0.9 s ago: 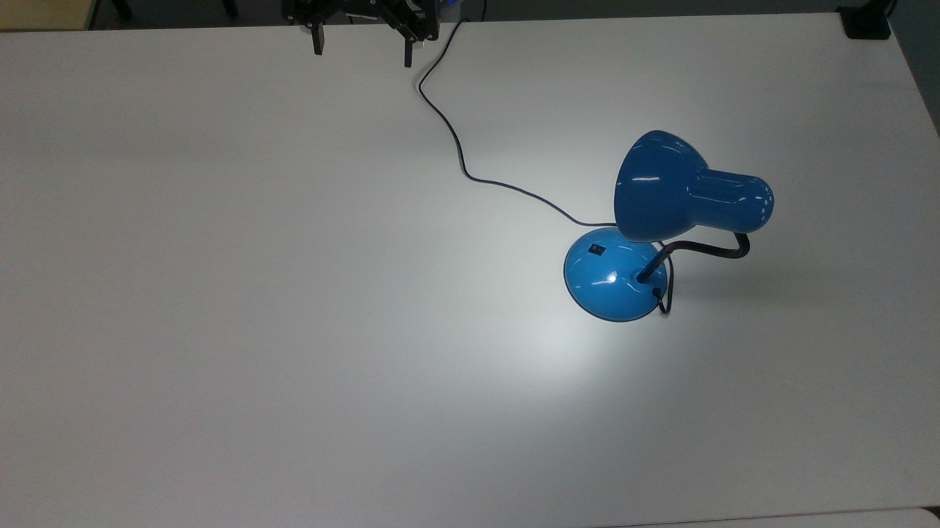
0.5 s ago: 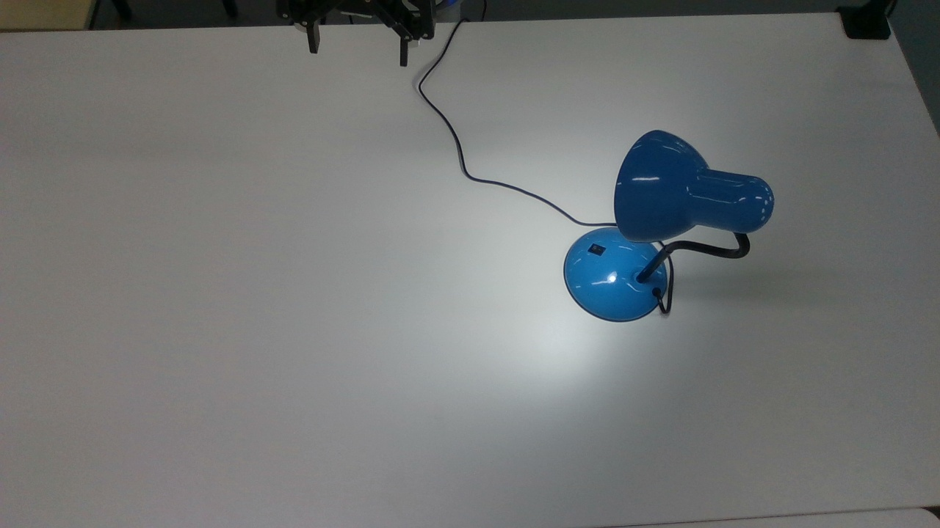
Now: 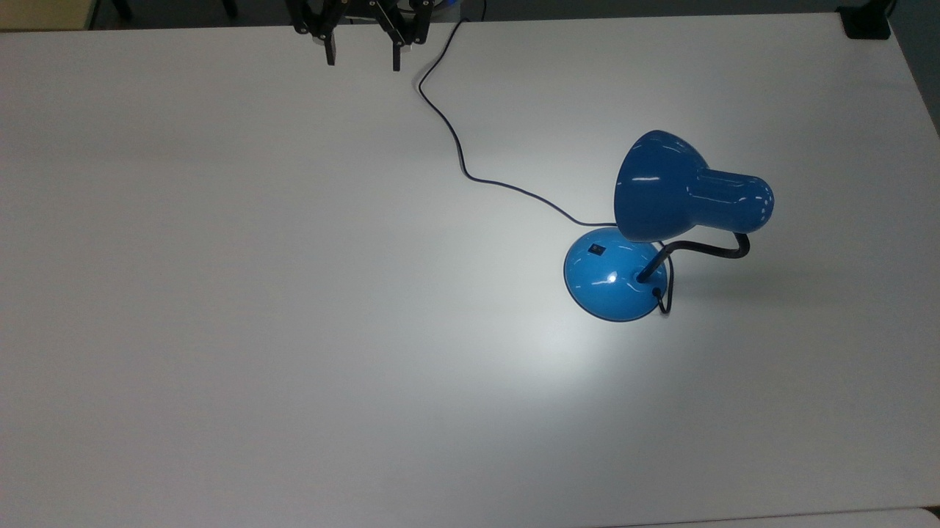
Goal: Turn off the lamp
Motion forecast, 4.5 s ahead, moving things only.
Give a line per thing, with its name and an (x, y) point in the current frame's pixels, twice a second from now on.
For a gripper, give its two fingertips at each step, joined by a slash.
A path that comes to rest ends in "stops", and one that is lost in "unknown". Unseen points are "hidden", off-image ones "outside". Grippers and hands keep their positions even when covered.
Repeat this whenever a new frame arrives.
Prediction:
gripper: (337, 66)/(397, 72) (374, 72)/(375, 71) (458, 135)/(458, 135) (548, 209)/(548, 208) (580, 247)/(580, 247) (595, 251)/(595, 251) (594, 252)/(595, 252) (568, 235)/(569, 234) (465, 150)/(466, 150) (372, 68)/(396, 67)

